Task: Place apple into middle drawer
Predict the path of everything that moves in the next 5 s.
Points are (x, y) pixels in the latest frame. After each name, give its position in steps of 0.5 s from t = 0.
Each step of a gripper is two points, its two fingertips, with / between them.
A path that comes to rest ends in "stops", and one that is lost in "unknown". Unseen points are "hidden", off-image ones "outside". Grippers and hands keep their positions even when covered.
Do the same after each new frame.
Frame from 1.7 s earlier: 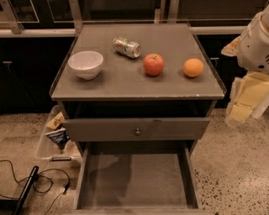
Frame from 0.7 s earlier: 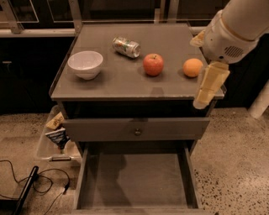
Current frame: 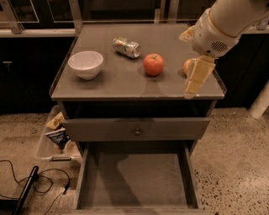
red apple: (153, 65) (153, 65) (153, 65) (153, 65) (153, 65) (153, 65) (153, 65) (153, 65) (153, 64) (153, 64) (158, 69)
robot gripper with yellow fingers: (180, 38)/(189, 96) (174, 39)/(178, 92) (169, 41)/(170, 89) (167, 41)/(166, 85) (164, 41)/(161, 83) (160, 42)/(157, 82) (154, 49)/(152, 78) (149, 56)/(148, 75) (149, 56)/(148, 74) (148, 56)/(147, 74) (153, 59)/(153, 80)

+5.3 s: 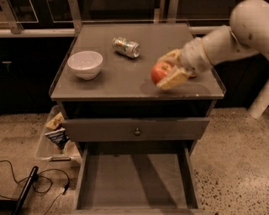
red apple: (163, 73) (173, 96) (182, 121) (181, 130) (174, 152) (170, 156) (167, 160) (162, 168) (158, 170) (153, 174) (150, 176)
robot gripper with yellow fingers: (158, 61)/(159, 86) (167, 81)/(169, 110) (175, 107)/(176, 135) (173, 116)/(175, 145) (166, 138)/(169, 167) (164, 143)/(165, 170) (161, 148)/(162, 173) (159, 156)/(158, 179) (155, 159)/(154, 181) (149, 164)/(149, 184) (147, 166)/(147, 186)

